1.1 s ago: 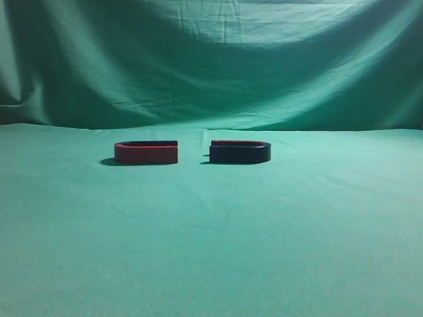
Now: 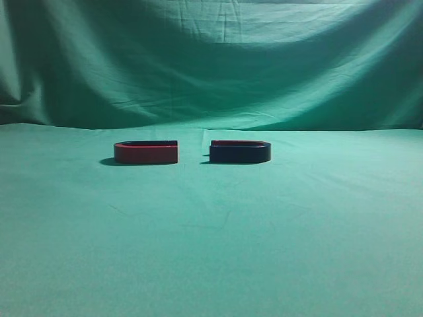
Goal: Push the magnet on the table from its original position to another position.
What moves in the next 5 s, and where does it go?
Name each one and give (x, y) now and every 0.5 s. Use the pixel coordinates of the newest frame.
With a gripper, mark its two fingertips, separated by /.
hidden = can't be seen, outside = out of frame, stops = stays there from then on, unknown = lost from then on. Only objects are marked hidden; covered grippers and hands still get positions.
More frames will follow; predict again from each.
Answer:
dark blue and red horseshoe magnet: (240, 151) (240, 151) (240, 151) (240, 151) (240, 151) (240, 151) (240, 151) (240, 151) (232, 151) (209, 151) (208, 152)
robot's right gripper: outside outside outside outside outside (348, 86)/(348, 86) (304, 138)/(304, 138) (287, 153)/(287, 153) (268, 152)/(268, 152) (244, 149)/(244, 149) (241, 58)/(241, 58)

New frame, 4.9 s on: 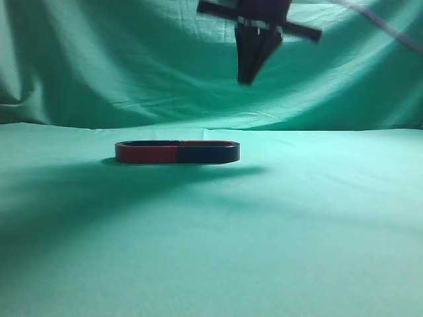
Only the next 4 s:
robot's right gripper: (244, 84)/(244, 84) outside outside stops

